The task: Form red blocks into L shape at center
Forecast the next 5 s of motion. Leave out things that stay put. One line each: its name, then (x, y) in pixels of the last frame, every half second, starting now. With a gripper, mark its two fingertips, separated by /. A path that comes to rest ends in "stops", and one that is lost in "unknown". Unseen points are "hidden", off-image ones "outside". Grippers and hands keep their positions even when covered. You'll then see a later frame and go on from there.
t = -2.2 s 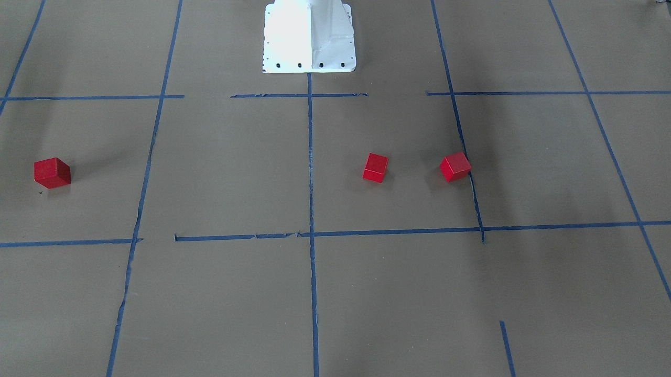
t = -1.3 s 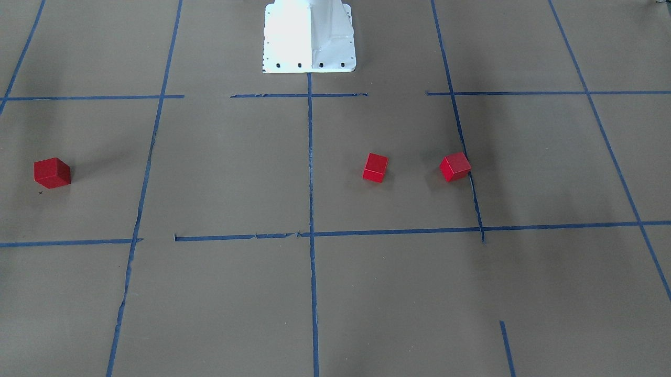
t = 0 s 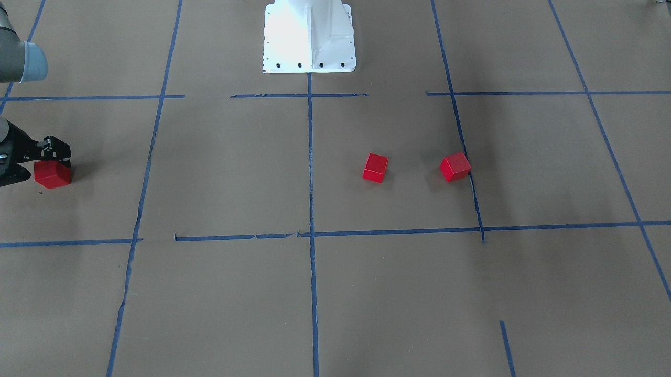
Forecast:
red cube: (52, 173) (56, 174) (90, 172) (185, 165) (251, 158) (304, 152) stops
robot's right gripper: (69, 164)/(30, 173) (73, 166)/(36, 175) (88, 173)/(65, 179) (191, 166)/(169, 170) (291, 153)/(269, 153) (316, 152)/(296, 152) (320, 152)/(300, 152) (321, 151)/(301, 151) (321, 152)/(300, 152) (329, 150)/(299, 151) (327, 163)/(288, 165)

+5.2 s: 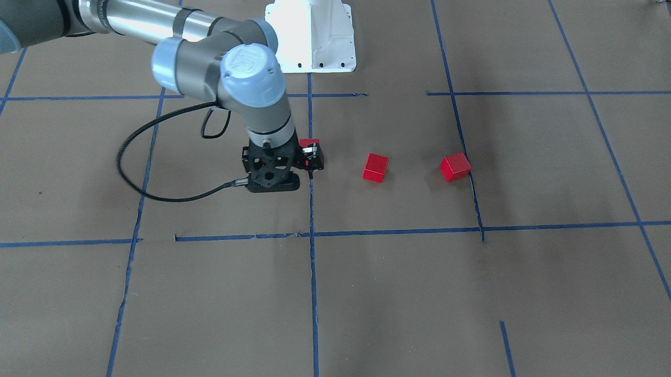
red cube: (375, 168) (375, 168) (375, 168) (375, 168) (375, 168) (375, 168) (375, 168) (369, 170) (351, 176) (332, 183) (319, 186)
robot's left gripper: outside outside outside outside/(634, 143) (530, 162)/(491, 147) (416, 166)/(379, 158) (395, 171)/(360, 167) (389, 174)/(356, 170) (379, 176)/(359, 174) (351, 187)/(329, 188) (325, 190)/(304, 192)
robot's right gripper: (309, 177)/(268, 179) (172, 228)/(125, 236) (19, 201)/outside outside outside outside stops

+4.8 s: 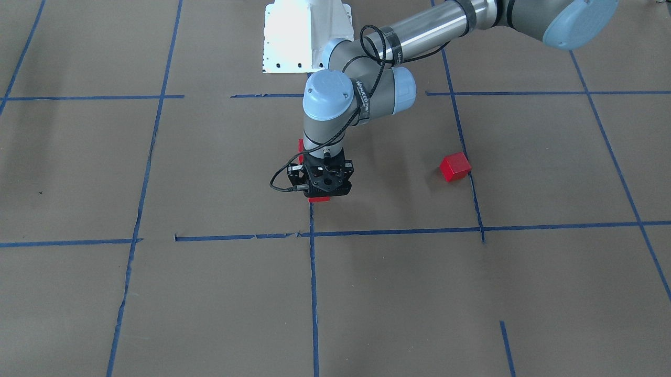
red cube: (320, 187) (316, 182) (313, 177) (311, 173) stops
robot's left gripper: (329, 193)/(308, 194) (323, 185)/(302, 187) (322, 181)/(301, 183) (321, 179)/(300, 180) (320, 177)/(299, 178) (319, 175)/(299, 176) (320, 174)/(299, 175) (325, 171)/(291, 173) (348, 159)/(310, 159) (431, 150)/(391, 153) (476, 156)/(439, 162)

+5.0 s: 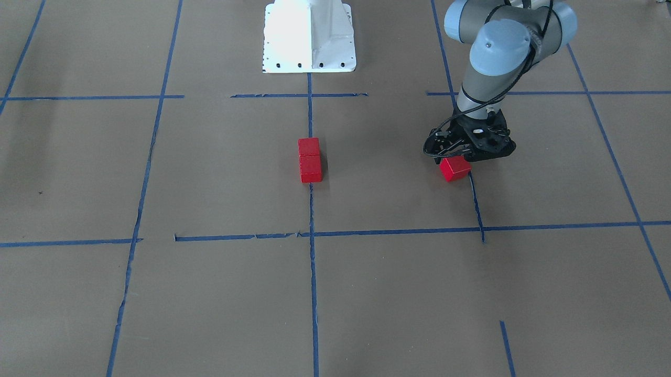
red cube: (455, 167) (455, 167) (455, 167) (455, 167) (455, 167) (455, 168) (444, 167) (411, 163) (379, 159) (352, 161) (336, 165)
robot's left gripper: (476, 156)/(439, 162) (486, 159)/(451, 167) (480, 170)/(447, 178) (482, 168)/(449, 176) (476, 165)/(444, 173) (470, 165)/(443, 172) (456, 170)/(438, 175) (427, 169)/(414, 182) (385, 155)/(381, 174) (347, 156)/(346, 175) (333, 161)/(334, 179)

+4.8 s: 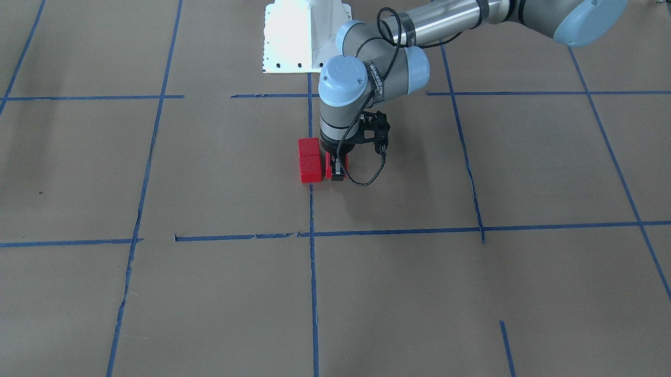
robot's left gripper: (336, 161)/(336, 179) (332, 160)/(332, 179) (333, 161)/(333, 180) (333, 162)/(334, 181) (333, 165)/(334, 183) (334, 165)/(335, 184) (333, 165)/(334, 184) (332, 165)/(332, 183) (331, 161)/(331, 185) (331, 148)/(330, 180) (366, 122)/(354, 152)

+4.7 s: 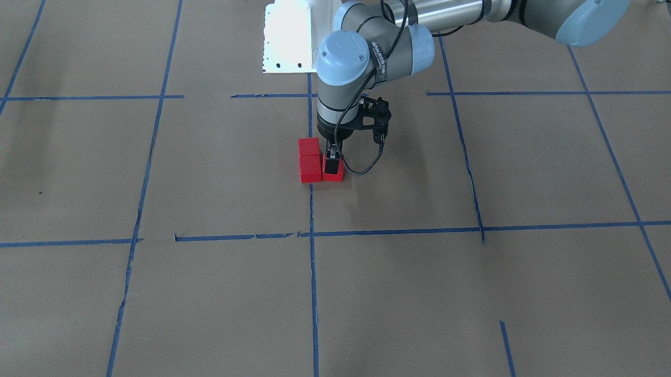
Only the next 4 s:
robot's left gripper: (335, 140)/(332, 172) (395, 115)/(376, 141) (496, 123)/(461, 134) (638, 148)/(594, 144) outside outside stops

